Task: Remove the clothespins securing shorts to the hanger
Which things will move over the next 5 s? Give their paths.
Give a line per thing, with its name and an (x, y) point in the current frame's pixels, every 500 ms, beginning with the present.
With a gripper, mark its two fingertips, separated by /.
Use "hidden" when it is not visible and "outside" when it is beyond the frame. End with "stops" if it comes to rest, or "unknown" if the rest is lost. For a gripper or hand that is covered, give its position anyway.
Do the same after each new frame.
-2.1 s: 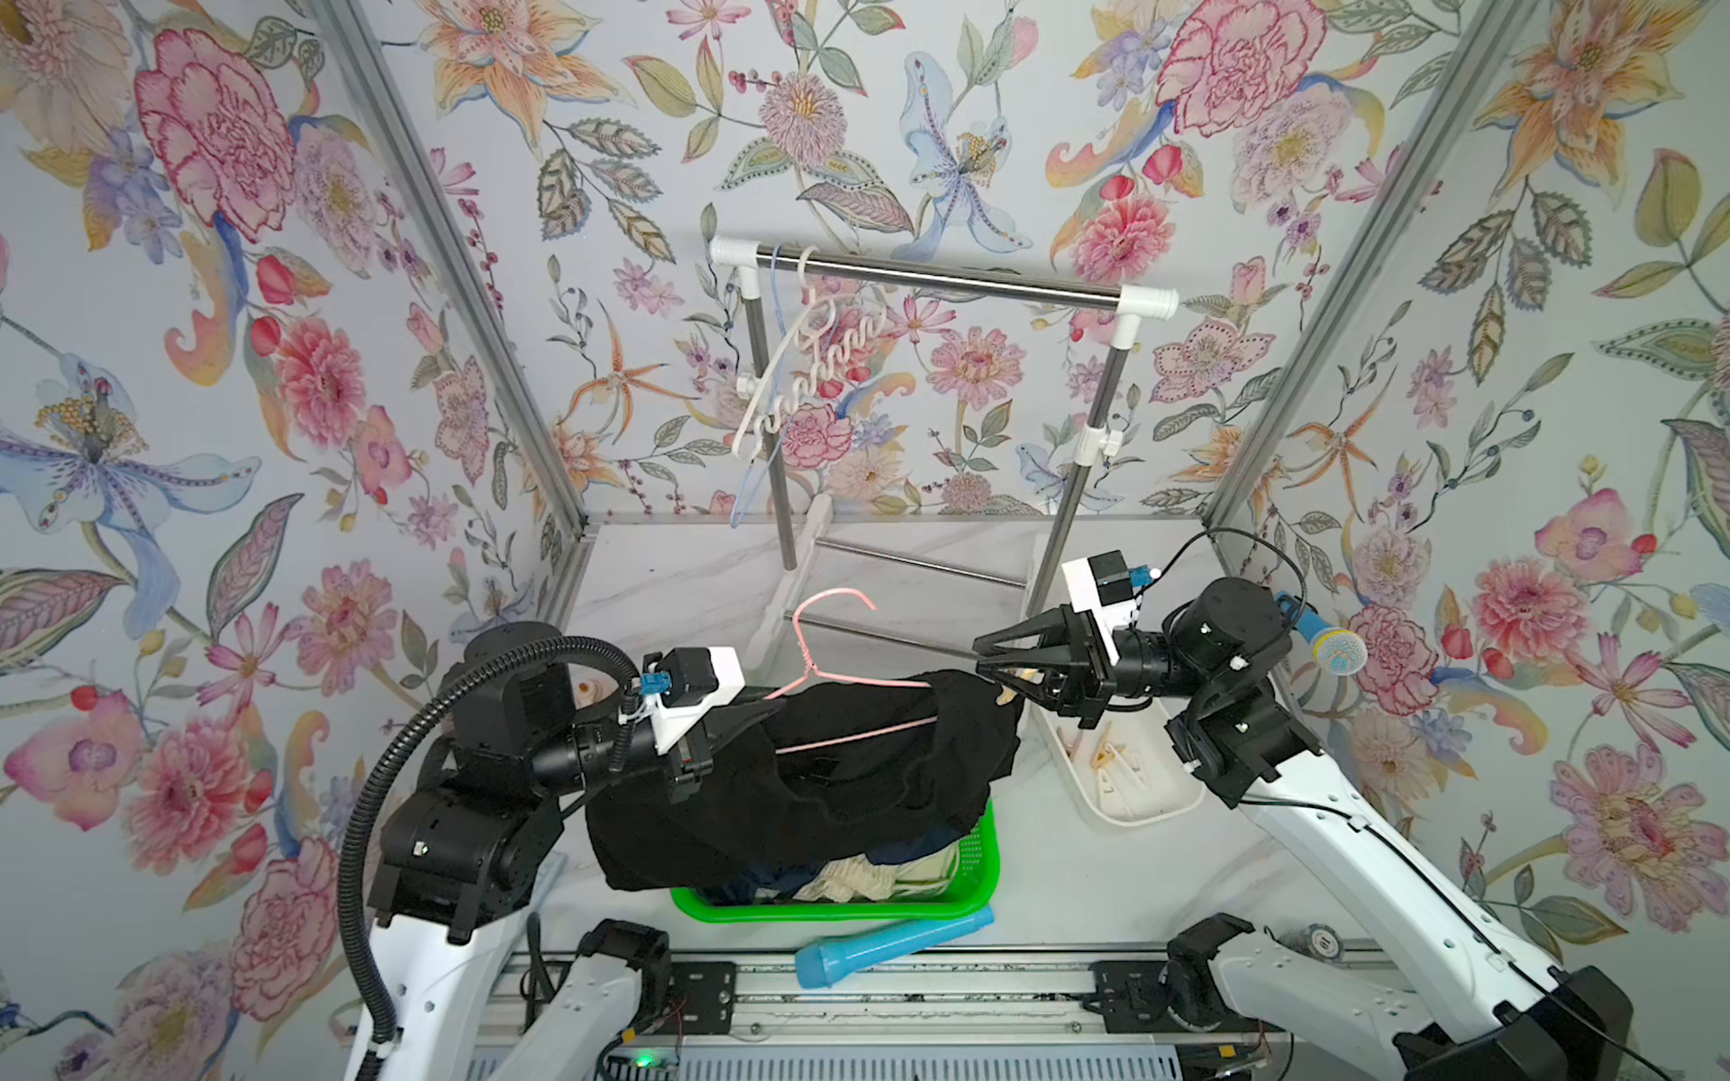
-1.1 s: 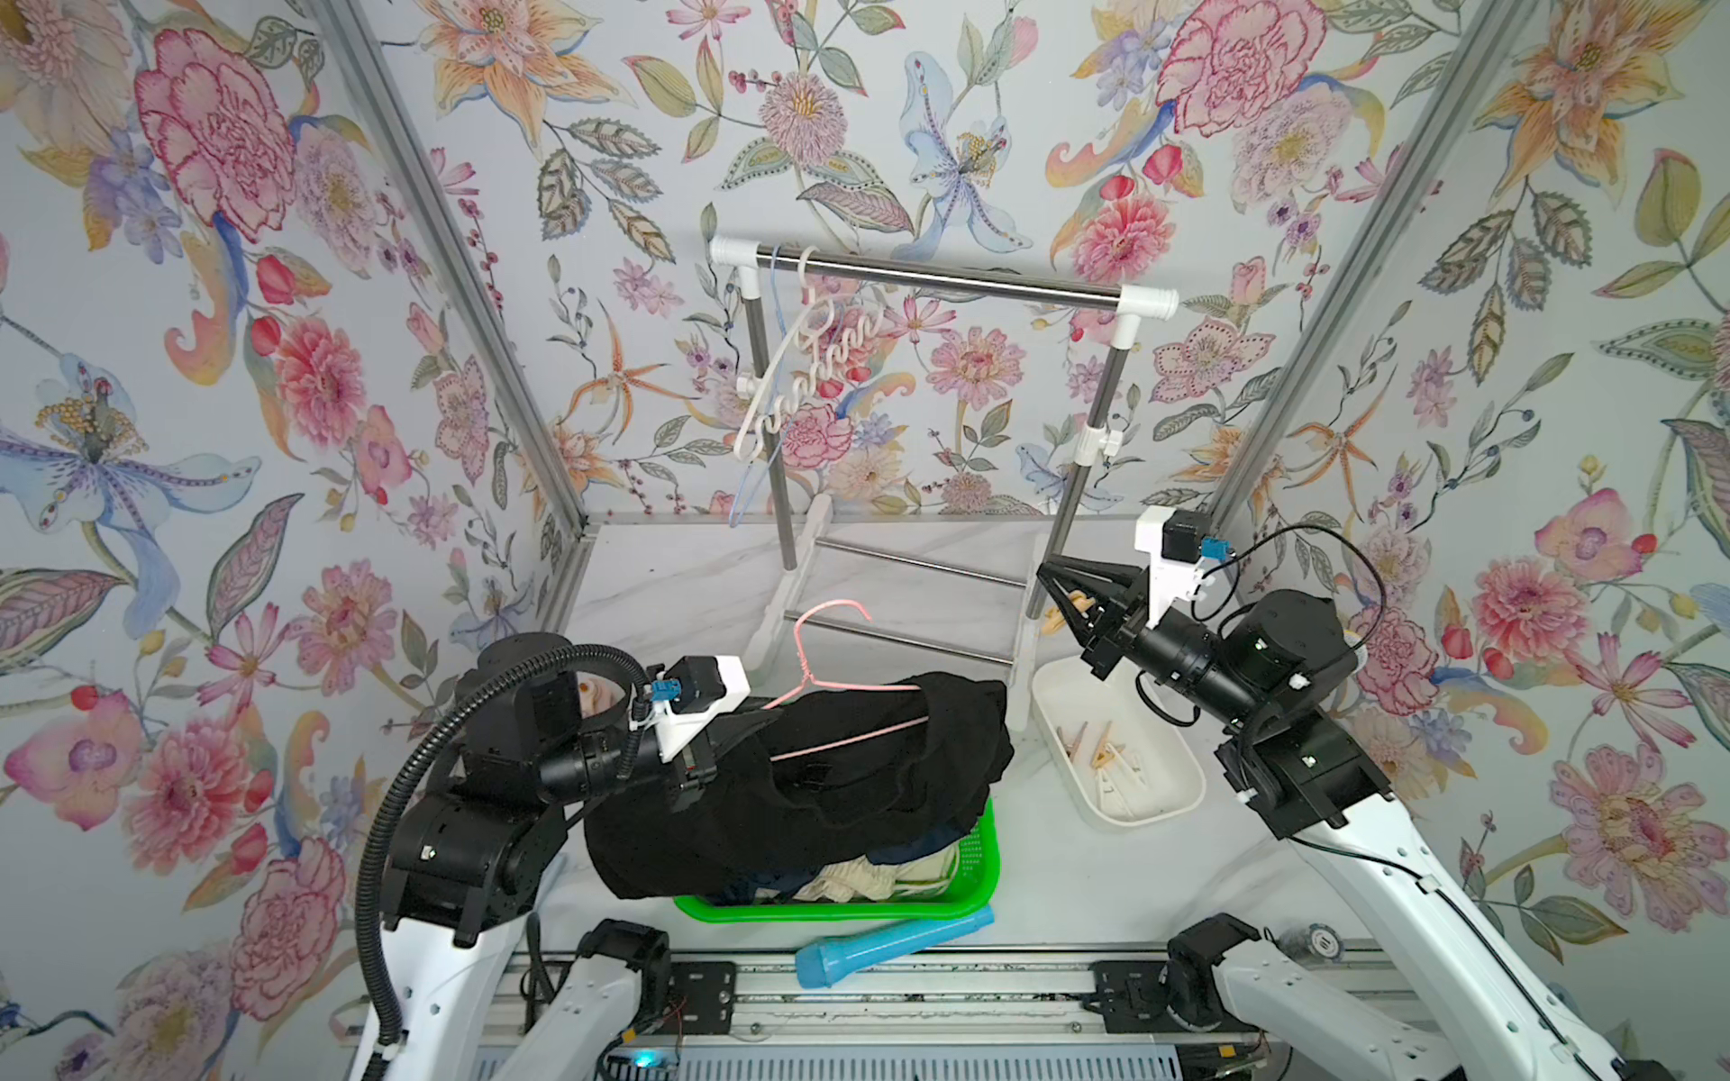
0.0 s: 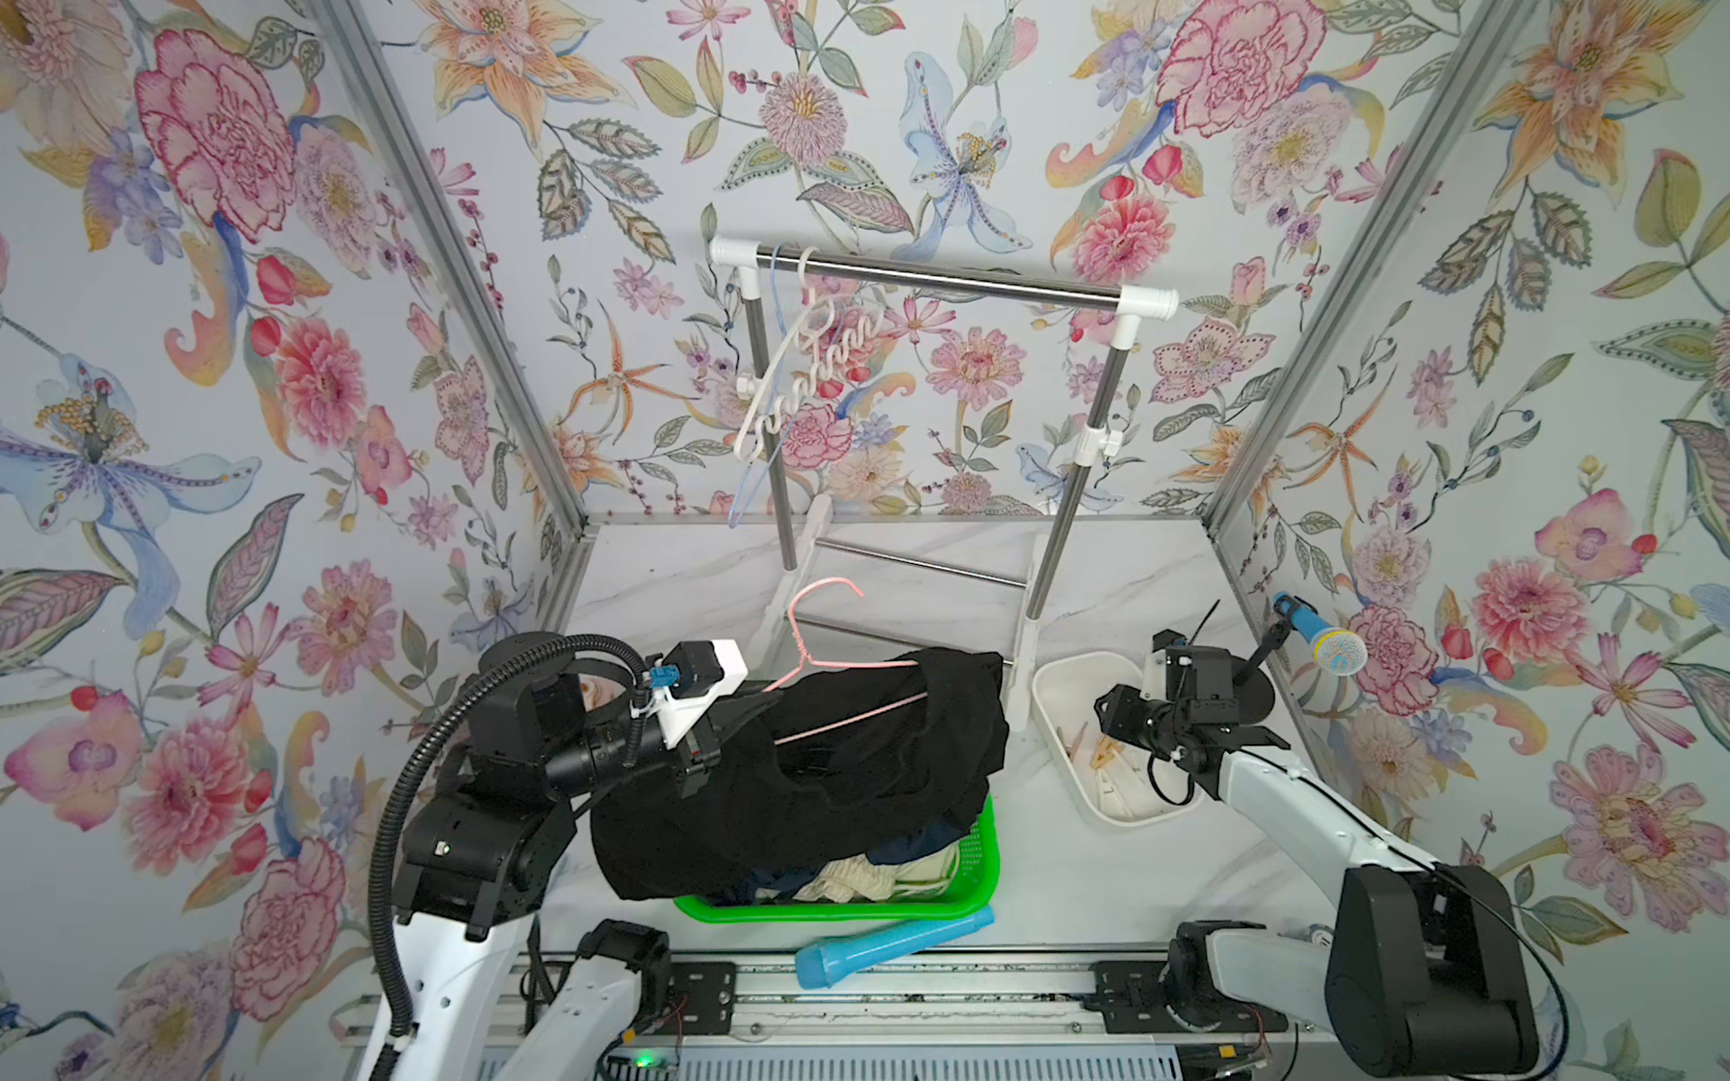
black shorts: (808, 776) (810, 770) (825, 770) (825, 782) (825, 794) (825, 801) stops
pink hanger: (825, 684) (826, 675) (849, 673) (877, 693) (906, 712) (923, 723) (928, 726) (930, 729) (929, 728) (924, 732) (906, 740)
teal clothespin: (635, 740) (637, 729) (676, 705) (714, 714) (752, 723) (770, 723) (770, 723) (774, 733) (776, 737) (758, 727) (717, 687)
robot's left gripper: (779, 687)/(782, 693) (781, 683)/(784, 689) (815, 677)/(818, 683) (867, 685)/(869, 691) (829, 644)/(859, 700) (714, 641)/(780, 714) (757, 680)/(812, 750) (804, 718)/(829, 763) (806, 731)/(821, 765) (809, 727)/(818, 744) (755, 668)/(769, 686)
robot's right gripper: (1096, 704)/(1117, 712) (1079, 668)/(1115, 675) (1006, 670)/(1045, 630) (899, 693)/(925, 647) (913, 674)/(914, 671) (949, 681)/(951, 677) (944, 695)/(945, 691) (942, 698)/(944, 695) (941, 693)/(943, 689) (937, 701)/(938, 697) (923, 704)/(924, 700)

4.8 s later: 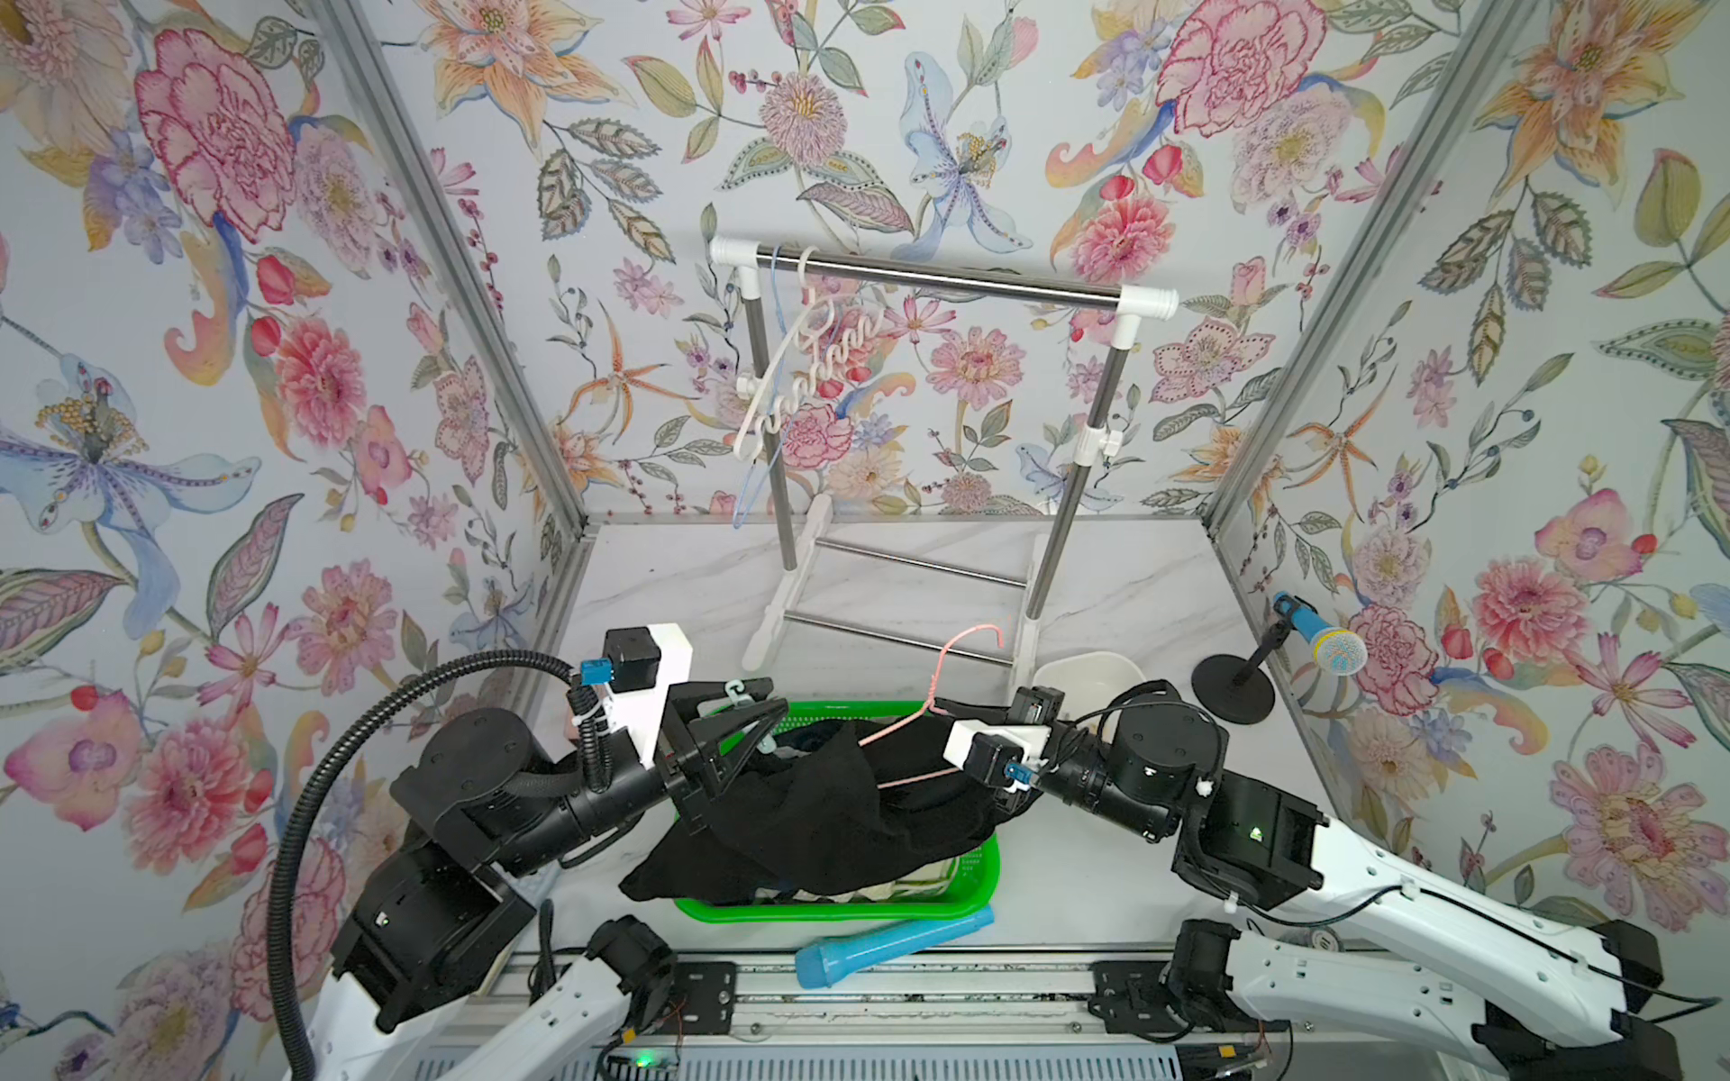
pink hanger: (919, 738) (881, 746) (865, 756) (860, 759) (860, 759) (860, 759) (860, 759) (860, 759) (860, 759) (860, 759) (854, 744)
teal clothespin: (727, 700) (697, 662) (721, 651) (795, 643) (835, 657) (855, 668) (917, 663) (1061, 637) (1103, 670) (1120, 716) hidden
robot's left gripper: (776, 686)/(788, 703) (744, 643)/(760, 659) (749, 629)/(765, 644) (825, 635)/(839, 646) (873, 649)/(885, 655) (879, 650)/(891, 656) (865, 641)/(903, 657) (784, 589)/(840, 609) (824, 655)/(861, 678) (844, 704)/(870, 728) (867, 726)/(869, 728)
robot's right gripper: (932, 705)/(933, 702) (884, 712)/(885, 708) (873, 731)/(879, 719) (900, 733)/(926, 691) (857, 720)/(891, 675) (856, 695)/(873, 674) (868, 679)/(876, 670) (1050, 634)/(1059, 631) (1132, 722)/(1140, 723) (1123, 736)/(1139, 739) (1109, 722)/(1137, 728)

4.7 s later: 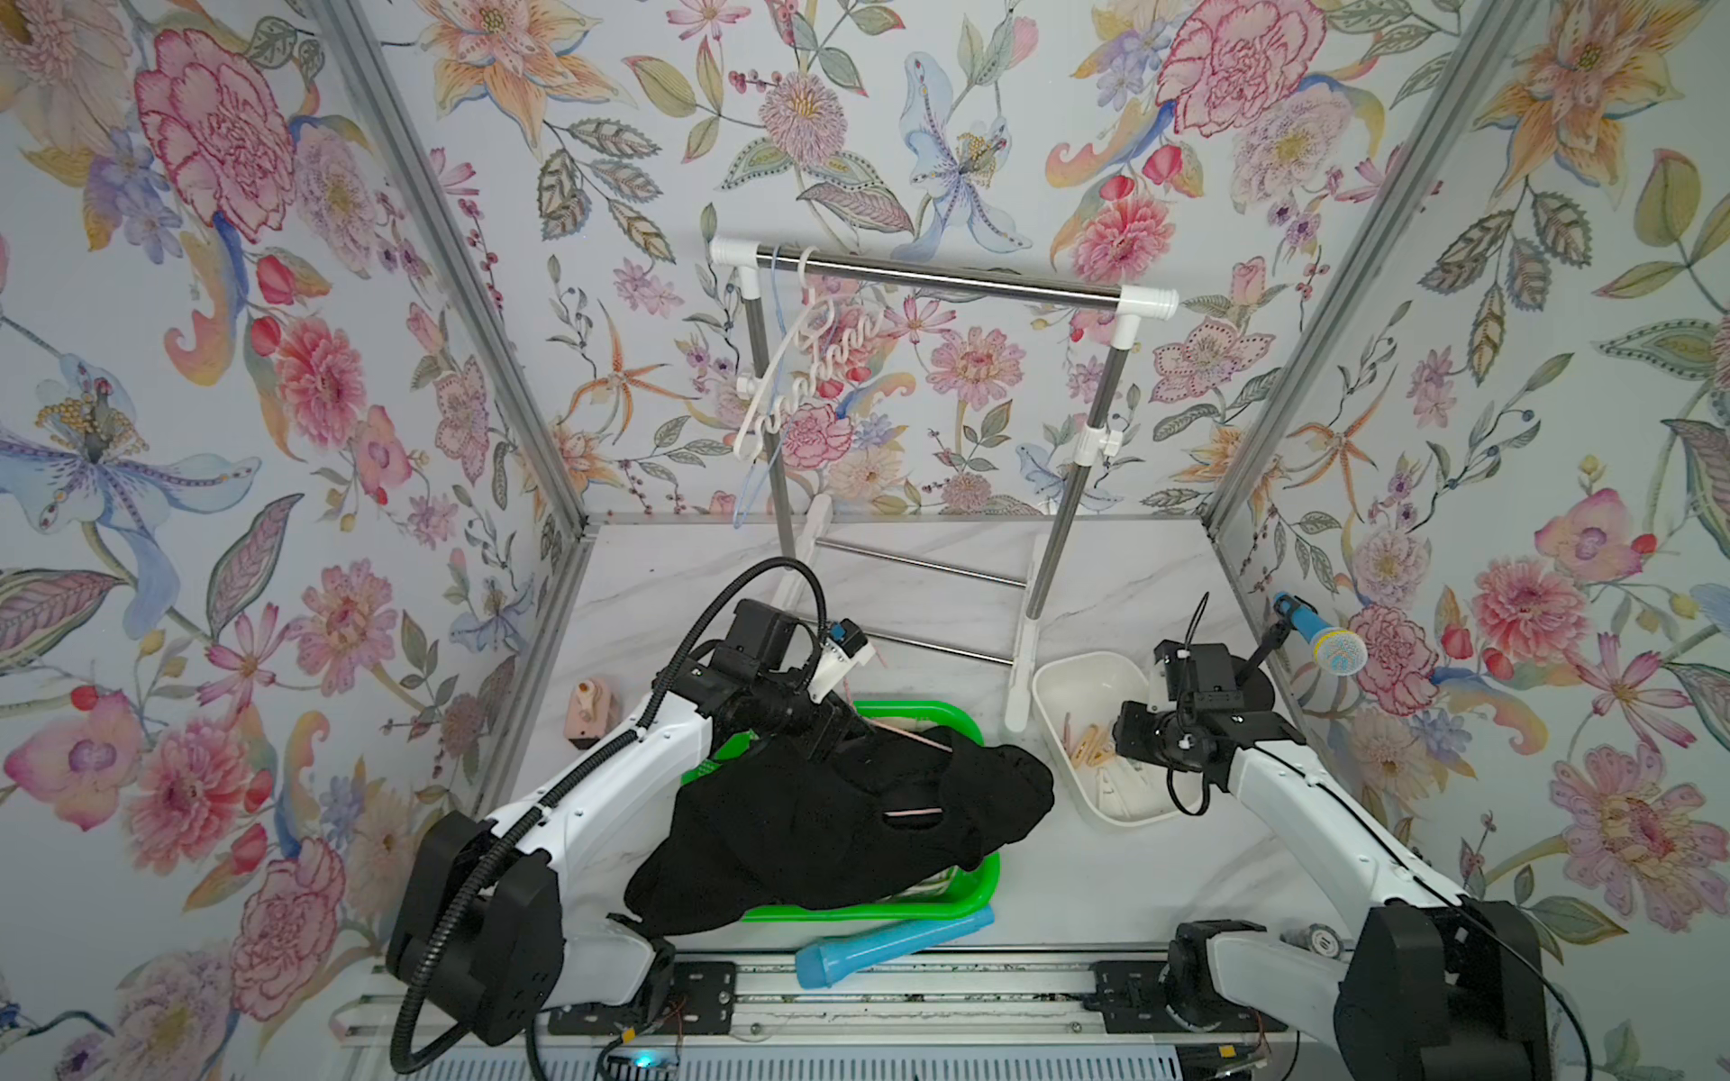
black shorts: (825, 822) (819, 807) (813, 792) (808, 781) (808, 776) (818, 780) (823, 779) (825, 778) (830, 775) (840, 769) (849, 764)
pink hanger: (860, 759) (850, 731) (840, 702) (833, 681) (830, 688) (839, 689) (843, 639) (809, 551) (777, 498) (790, 466) (812, 427)
robot's left gripper: (851, 714)/(873, 737) (870, 714)/(871, 716) (830, 660)/(832, 662) (822, 652)/(824, 654) (818, 661)/(820, 663) (818, 675)/(820, 678) (807, 617)/(809, 619) (768, 559)/(770, 561) (728, 521)/(730, 522) (581, 524)/(583, 524) (719, 460)/(721, 460)
robot's right gripper: (1114, 731)/(1140, 737) (1074, 706)/(1106, 708) (985, 678)/(1029, 663) (918, 680)/(971, 654) (957, 643)/(968, 639) (1010, 636)/(1012, 635) (1013, 658)/(1016, 658) (971, 643)/(973, 642) (987, 640)/(990, 638) (1028, 598)/(1031, 597) (999, 610)/(1001, 609)

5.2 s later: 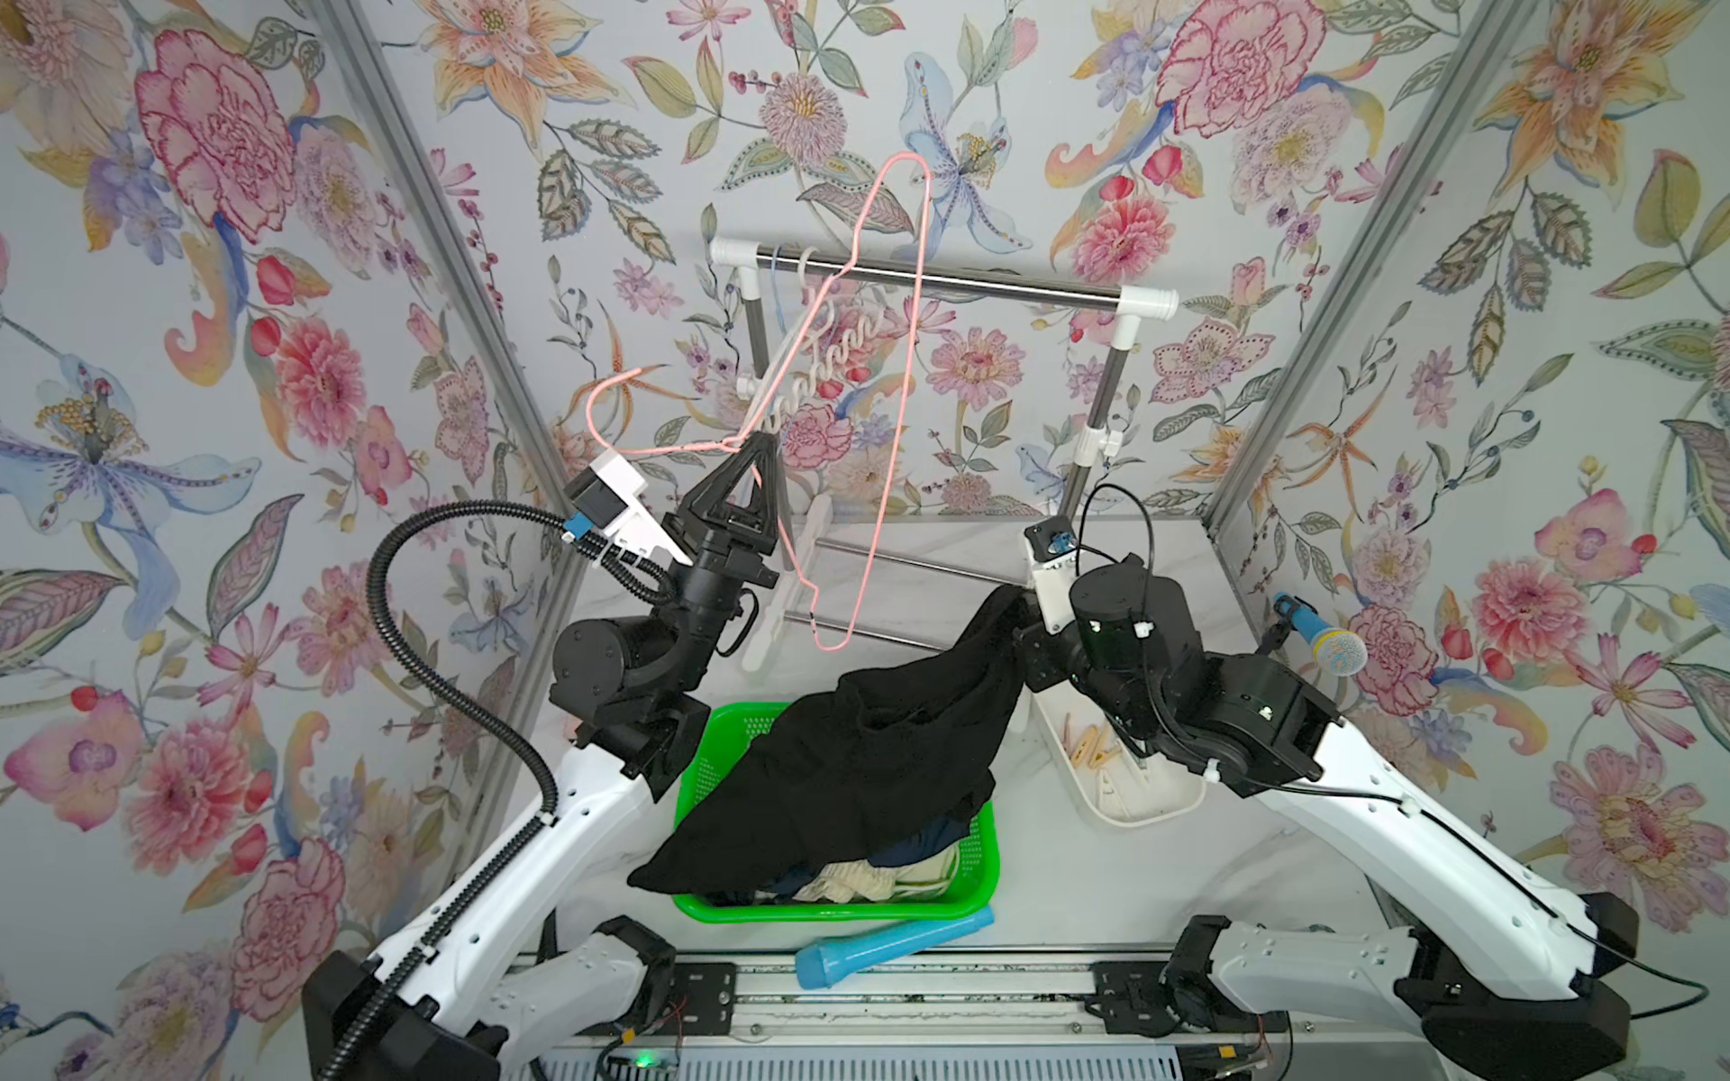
black shorts: (852, 762) (846, 762) (840, 762) (816, 789) (822, 800) stops
pink hanger: (819, 413) (757, 462) (695, 511) (614, 530) (614, 530) (627, 530) (636, 536) (661, 544) (689, 555) (729, 576) (763, 618)
robot's left gripper: (765, 436)/(766, 436) (681, 464)/(683, 464) (682, 520)/(684, 521) (587, 545)/(590, 545) (585, 547)/(589, 546) (596, 547)/(599, 547) (608, 547)/(611, 546) (624, 548)/(627, 548) (654, 549)/(657, 549) (705, 546)/(708, 546) (754, 588)/(757, 589)
robot's right gripper: (1022, 596)/(1024, 595) (1064, 538)/(1067, 537) (923, 564)/(926, 562) (755, 700)/(757, 697) (811, 730)/(813, 727) (942, 679)/(944, 678) (868, 688)/(872, 685) (833, 749)/(838, 744) (830, 753)/(843, 742) (840, 719)/(874, 690) (880, 693)/(914, 658)

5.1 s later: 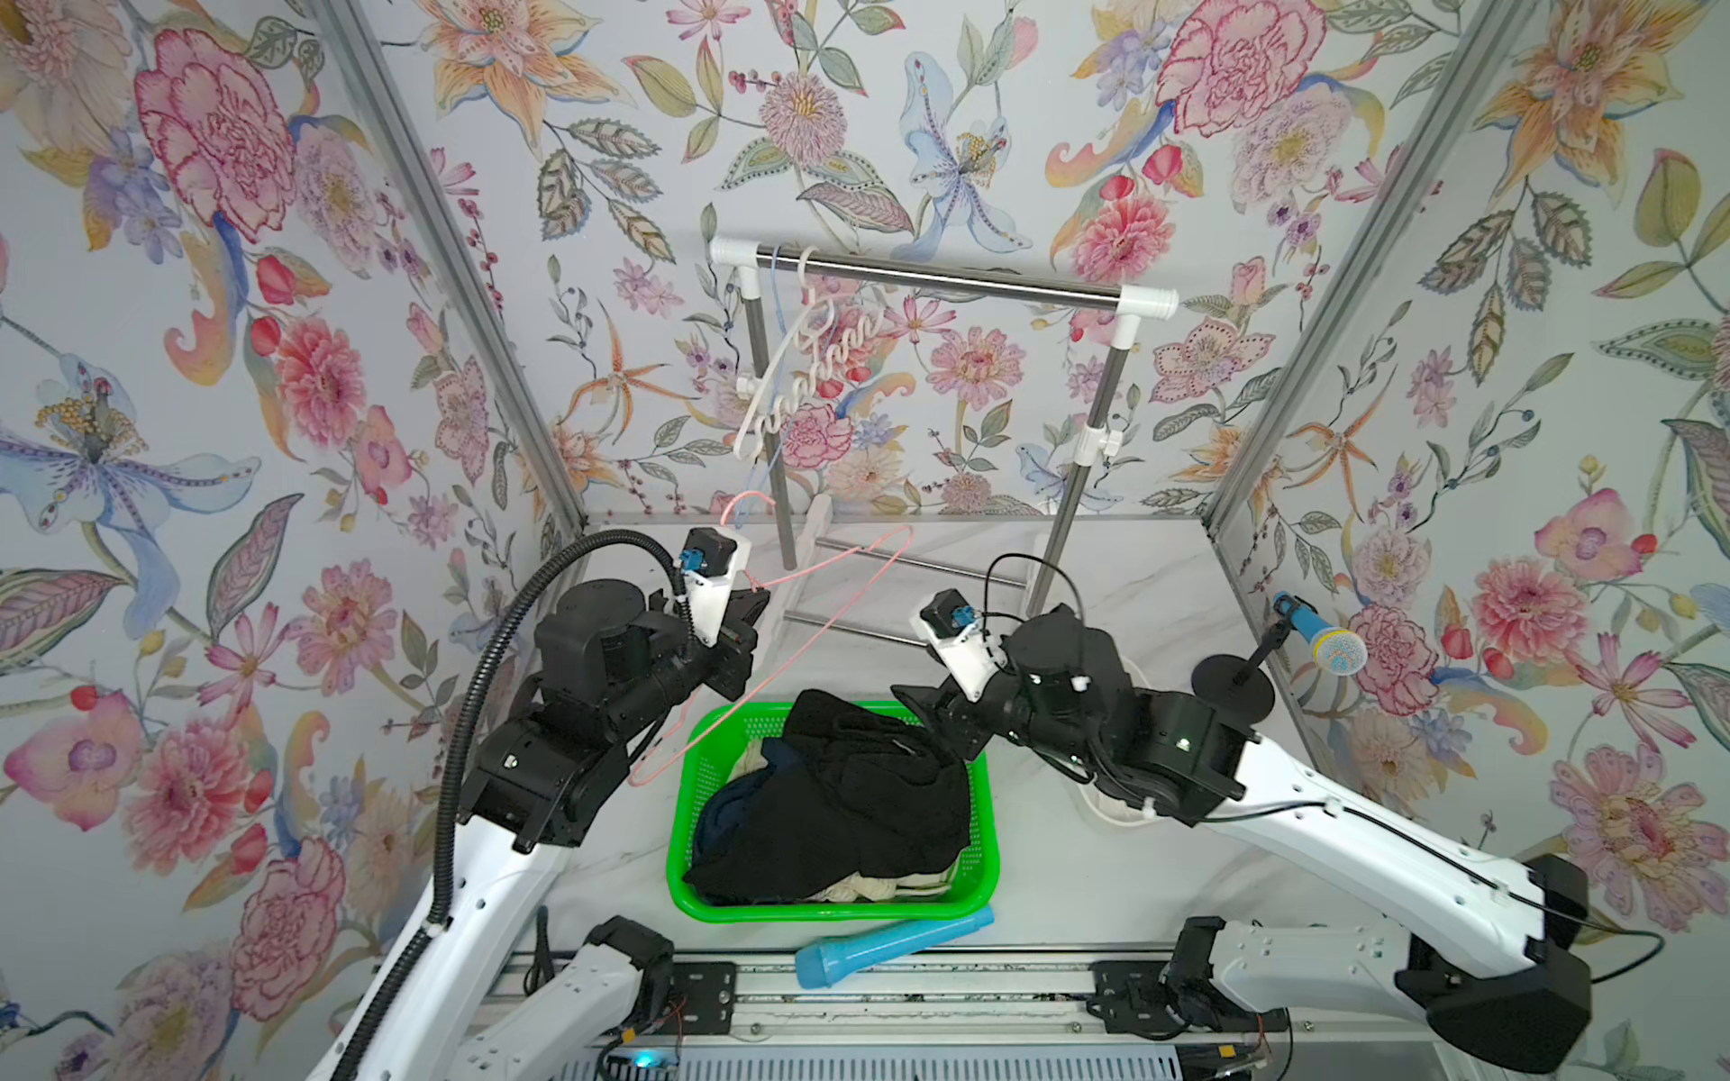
pink hanger: (768, 624) (805, 684) (843, 705) (855, 675) (855, 610) (834, 480) (834, 423) (852, 430) stops
robot's left gripper: (766, 595)/(768, 596) (854, 645)/(856, 647) (855, 671)/(865, 687) (832, 694)/(834, 697) (824, 623)/(827, 626) (819, 489)/(821, 491) (849, 396)/(852, 396) (867, 426)/(870, 427) (835, 426)/(899, 449) (636, 514)/(737, 527) (550, 637)/(636, 613)
robot's right gripper: (894, 689)/(927, 651) (890, 681)/(920, 628) (906, 668)/(907, 664) (935, 651)/(937, 648) (933, 659)/(975, 593) (1004, 621)/(1088, 558) (997, 645)/(1077, 585) (992, 652)/(1071, 592) (995, 655)/(1076, 601) (1075, 650)/(1170, 629) (1142, 666)/(1228, 673)

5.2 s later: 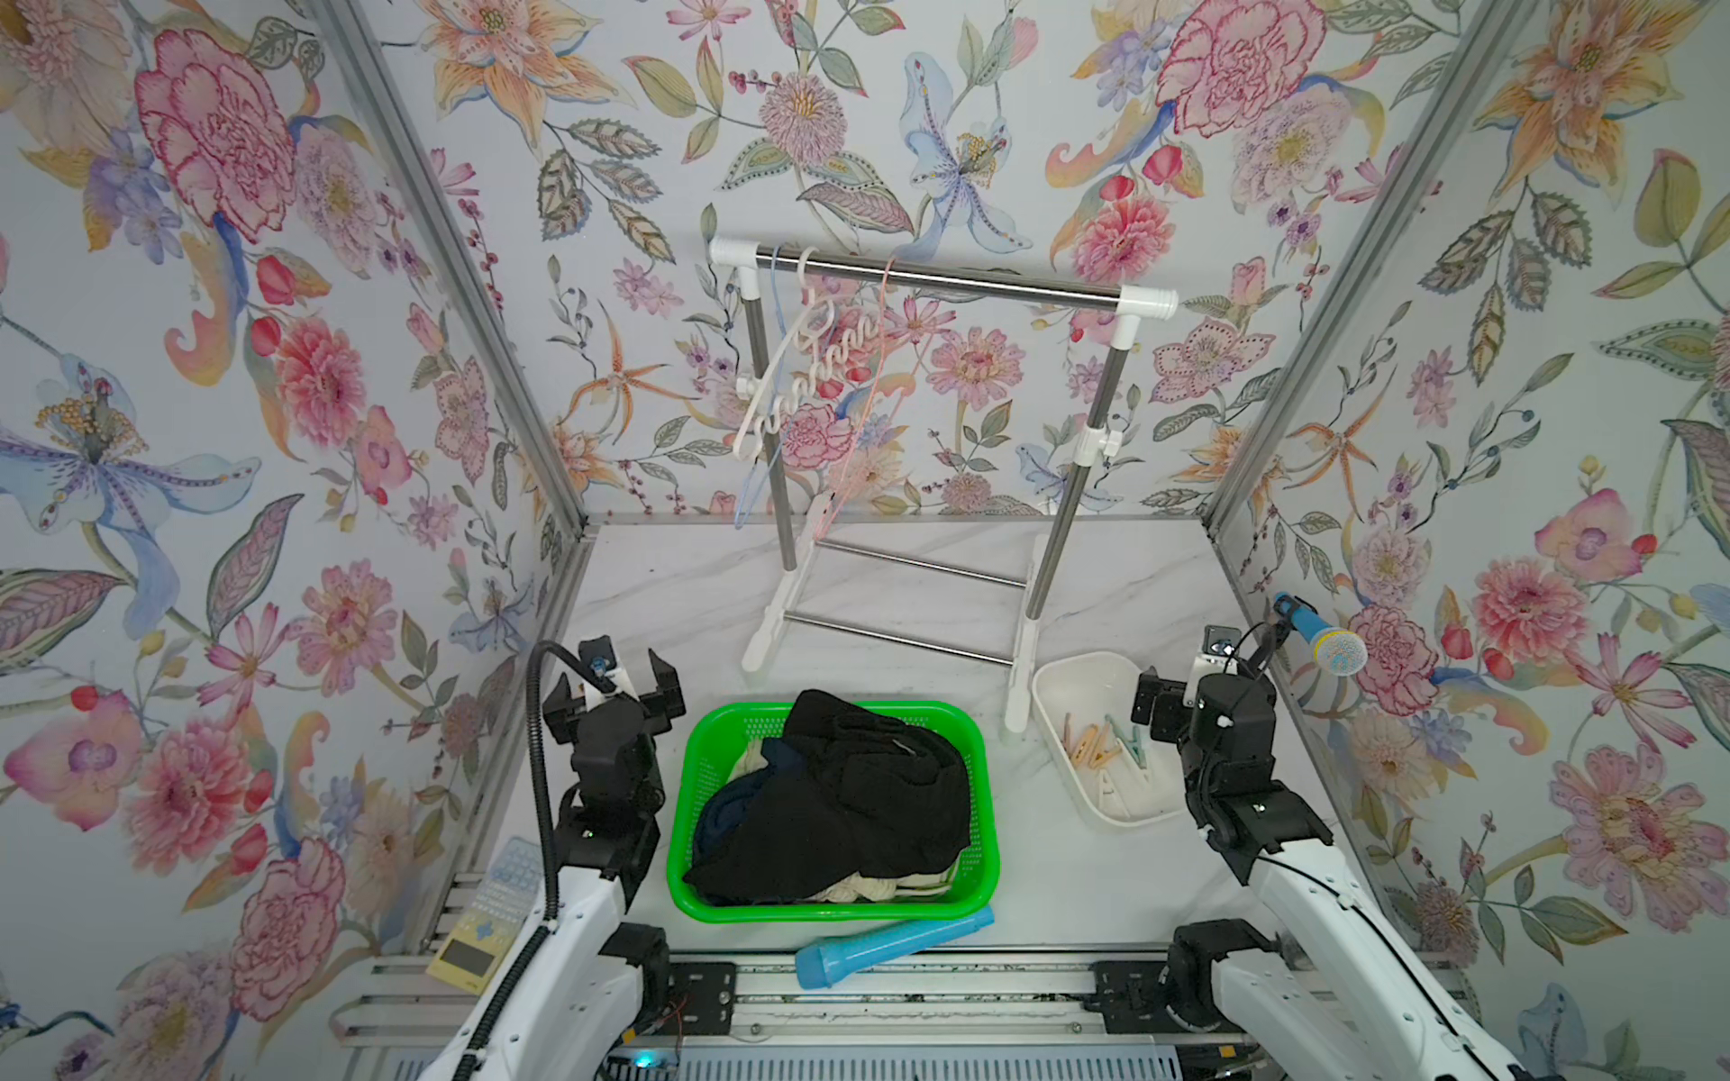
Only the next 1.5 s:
robot's left gripper: (568, 675)/(649, 654) (582, 686)/(661, 672) (606, 677)/(679, 667) (621, 652)/(694, 649)
robot's right gripper: (1151, 671)/(1233, 683) (1142, 687)/(1218, 698) (1126, 678)/(1198, 686) (1105, 655)/(1173, 656)

